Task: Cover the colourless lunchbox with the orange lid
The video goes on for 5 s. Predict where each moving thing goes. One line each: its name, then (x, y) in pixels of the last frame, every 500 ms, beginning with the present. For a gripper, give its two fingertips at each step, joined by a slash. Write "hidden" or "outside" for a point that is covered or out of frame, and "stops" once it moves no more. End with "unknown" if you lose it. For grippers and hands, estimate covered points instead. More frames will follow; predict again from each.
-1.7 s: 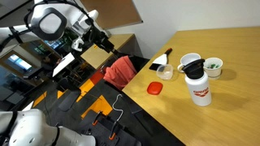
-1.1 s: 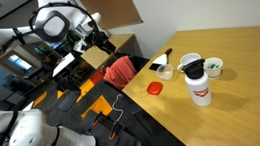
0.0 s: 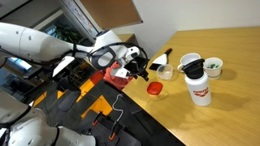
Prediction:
gripper: (147, 80)/(137, 78) (148, 79)/(138, 78) (155, 82)/(145, 81) (164, 86)/(154, 85) (168, 87)/(159, 85) (167, 88)/(162, 87) (167, 87)/(161, 86) (166, 84)/(161, 83) (164, 86)/(159, 85) (162, 87)/(157, 87) (162, 87)/(157, 87)

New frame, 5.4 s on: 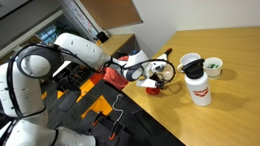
orange lid: (154, 88) (154, 88) (154, 88) (154, 81) (154, 74) (153, 67) (155, 67) (156, 67) (159, 67) (162, 67) (165, 68)
gripper: (163, 88)/(158, 88) (161, 89)/(159, 89) (161, 89)/(160, 89) (161, 83)/(160, 83) (159, 72)/(158, 73) (160, 65)/(159, 65) (162, 64)/(161, 65) (164, 65)/(163, 66) (166, 64)/(165, 64) (169, 65)/(168, 65) (172, 66)/(171, 66)

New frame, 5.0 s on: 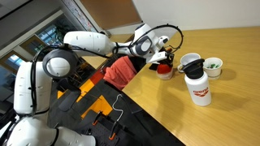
gripper: (172, 66)/(171, 66) (174, 66)/(173, 66) (173, 63)/(172, 63) (170, 67)/(169, 67) (168, 68)/(167, 68) (169, 67)/(168, 67) (169, 67)/(168, 68) (169, 68)/(168, 68) (170, 70)/(169, 70) (171, 70)/(167, 70) (174, 65)/(164, 66)

